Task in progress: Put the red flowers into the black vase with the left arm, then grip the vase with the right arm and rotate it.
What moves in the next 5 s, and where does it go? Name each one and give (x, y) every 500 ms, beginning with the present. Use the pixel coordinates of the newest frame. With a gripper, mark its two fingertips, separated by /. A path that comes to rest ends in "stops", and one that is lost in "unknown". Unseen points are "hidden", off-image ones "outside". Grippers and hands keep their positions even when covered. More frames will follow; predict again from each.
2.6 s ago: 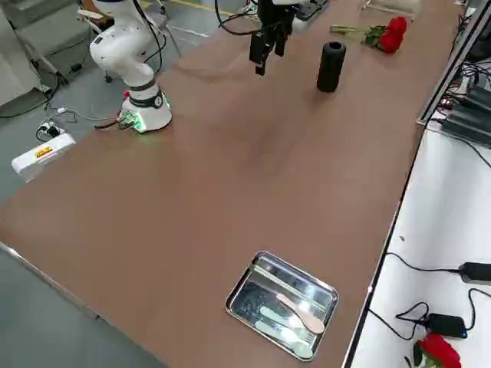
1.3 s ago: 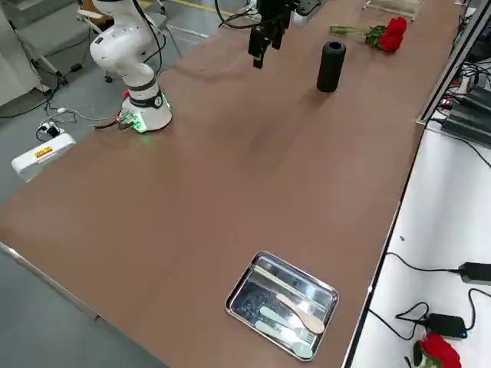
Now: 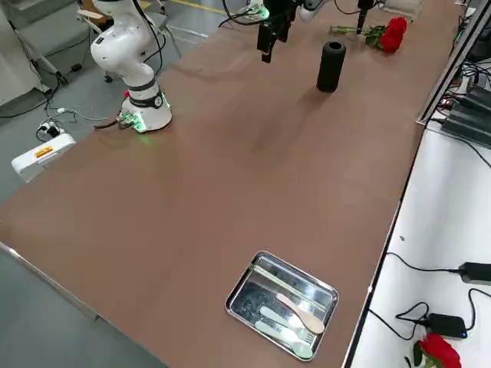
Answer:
red flower bouquet: (379, 35) (380, 34) (380, 33) (381, 31) (385, 27) hidden hidden hidden hidden hidden (368, 0)
right gripper: (358, 34)/(364, 19) (360, 36)/(364, 24) (362, 38)/(365, 28) (364, 38)/(366, 31) (369, 31)/(371, 26) outside outside outside outside outside outside

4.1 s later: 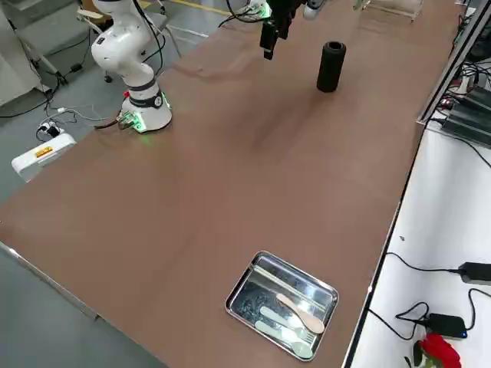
red flower bouquet: hidden (370, 0) (367, 0) (362, 0) (356, 0) (352, 0) (351, 0) (349, 0) (347, 0) stops
left gripper: (268, 59)/(282, 38) (266, 61)/(281, 40) (264, 62)/(280, 41) (263, 62)/(279, 41) (261, 63)/(278, 42) stops

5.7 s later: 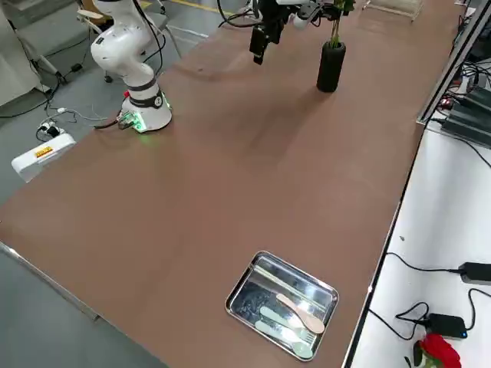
red flower bouquet: (342, 0) (342, 5) (342, 11) (341, 15) (341, 19) (341, 20) (341, 22) (341, 23) stops
left gripper: (258, 64)/(275, 44) (258, 64)/(275, 44) (258, 64)/(275, 44) (258, 63)/(275, 43) (259, 63)/(276, 43) (260, 63)/(277, 42) (262, 62)/(278, 42) (264, 62)/(280, 41) (266, 59)/(282, 38) (269, 57)/(283, 35) (279, 55)/(293, 33)
right gripper: (339, 16)/(341, 11) (337, 23)/(339, 19) (335, 31)/(337, 26) (333, 35)/(335, 30) (332, 37)/(334, 32) (330, 38)/(333, 30) (328, 38)/(332, 28) (327, 39)/(331, 27) outside outside outside

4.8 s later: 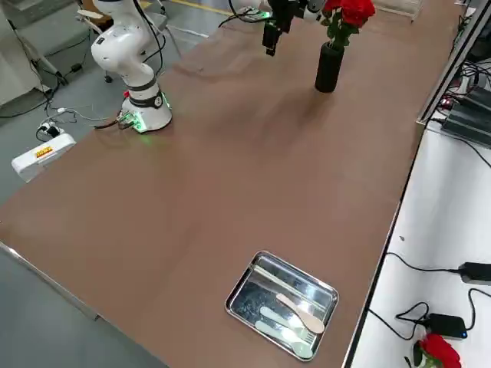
left gripper: (270, 55)/(285, 33) (293, 54)/(306, 33) (313, 54)/(325, 34) (326, 61)/(336, 42) (327, 65)/(337, 45) (326, 68)/(336, 48) (325, 71)/(335, 51) (325, 70)/(335, 50) (325, 70)/(334, 54) stops

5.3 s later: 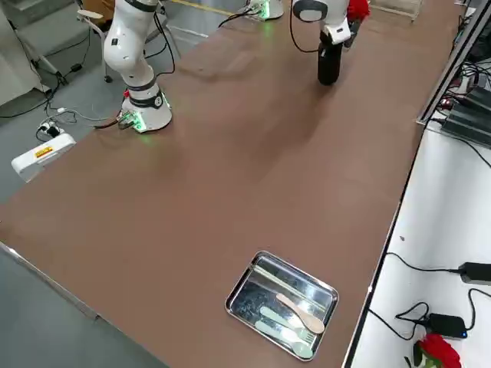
red flower bouquet: (341, 21) (332, 22) (324, 23) (318, 25) (314, 27) (314, 27) (313, 29) (313, 31) (312, 33) (314, 31) (316, 29)
black cylindrical vase: (330, 60) (331, 64) (331, 69) (326, 73) (321, 76) (321, 76) (324, 77) (327, 78) stops
left gripper: (326, 67)/(334, 53) (326, 65)/(336, 53) (326, 62)/(338, 52) (321, 59)/(336, 56) (316, 58)/(333, 60) (317, 59)/(334, 64) (317, 61)/(335, 65) (318, 62)/(336, 66) stops

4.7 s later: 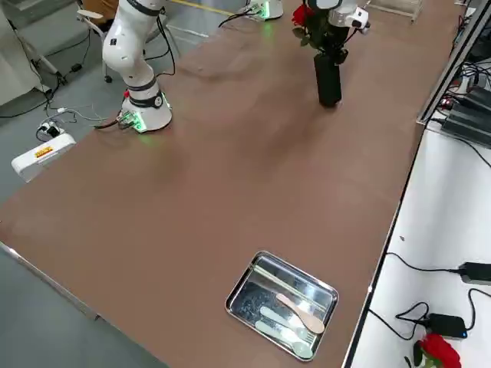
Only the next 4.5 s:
red flower bouquet: (315, 30) (317, 28) (319, 27) (324, 25) (330, 24) stops

